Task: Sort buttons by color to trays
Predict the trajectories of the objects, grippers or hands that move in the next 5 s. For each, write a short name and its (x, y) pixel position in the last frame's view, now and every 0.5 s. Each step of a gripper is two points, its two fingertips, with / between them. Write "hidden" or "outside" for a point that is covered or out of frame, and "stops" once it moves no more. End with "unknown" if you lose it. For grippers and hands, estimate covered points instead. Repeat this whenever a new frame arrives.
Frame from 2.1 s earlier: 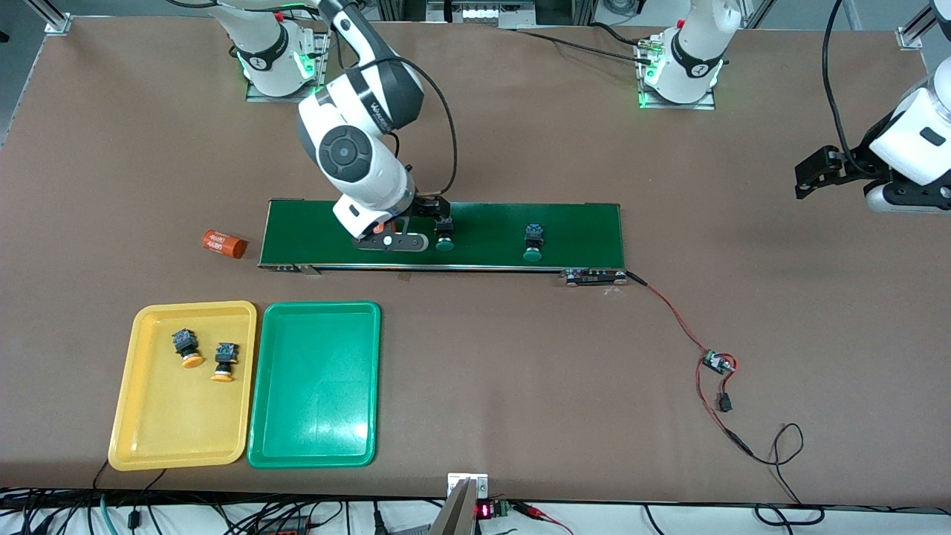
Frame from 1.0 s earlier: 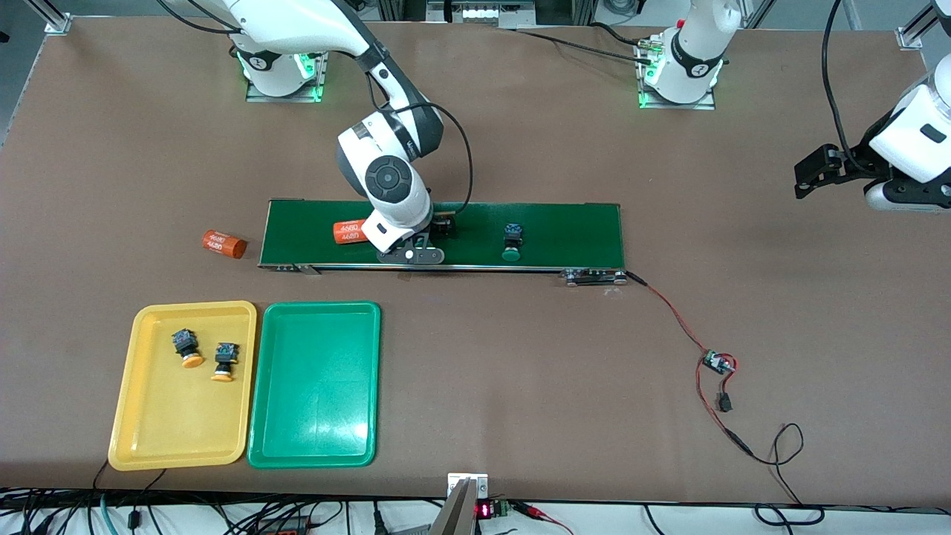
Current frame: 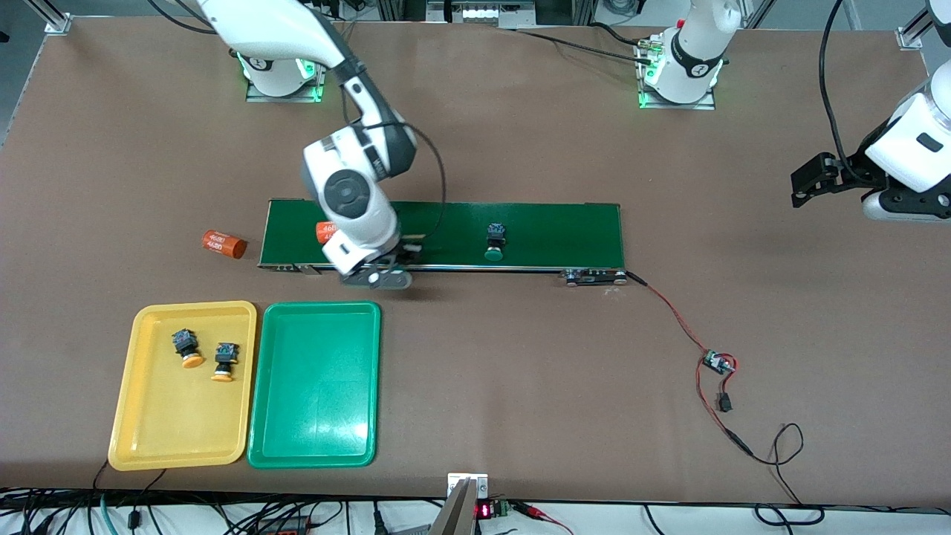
green push button: (495, 241) (486, 242) (477, 242) (469, 242) (460, 242) (451, 241) (443, 241) (433, 241) (423, 239) hidden hidden
orange cylinder: (339, 232) (327, 232) (321, 231) (311, 230) hidden hidden (284, 232) (277, 232) (267, 232) (252, 235) (225, 279)
robot's right gripper: (385, 262)/(403, 263) (337, 303)/(355, 304) (303, 341)/(321, 342) (289, 360)/(307, 360) (281, 361)/(319, 361) (312, 312)/(355, 316) (333, 250)/(374, 257) (378, 226)/(418, 235) (398, 224)/(437, 233) (404, 226)/(440, 234) (408, 230)/(424, 234)

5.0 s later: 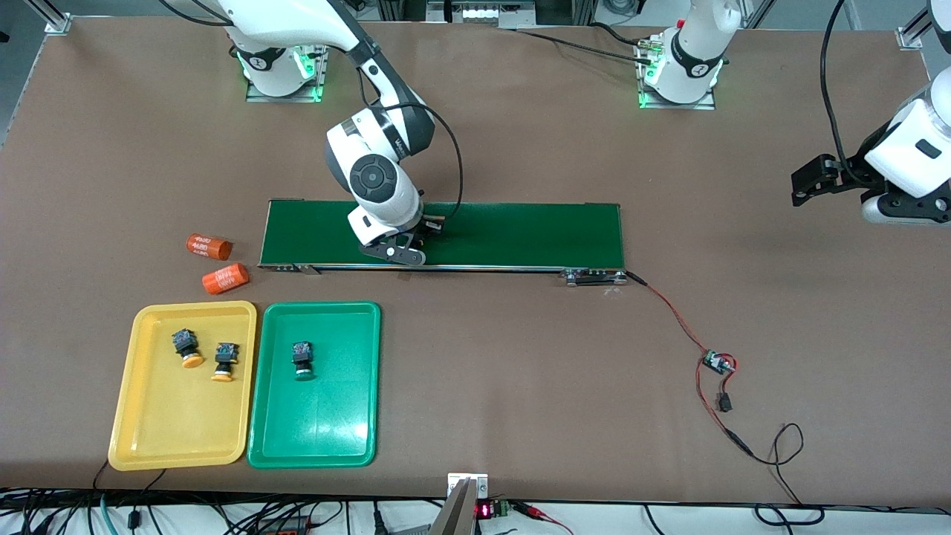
robot's right gripper: (408, 230)/(425, 234) (392, 255)/(409, 259) (357, 304)/(375, 306) (336, 342)/(354, 342) (339, 355)/(360, 354) (309, 347)/(353, 346) (183, 302)/(233, 310) (54, 246)/(113, 255) (9, 206)/(72, 213) (16, 180)/(77, 187) (24, 176)/(85, 181)

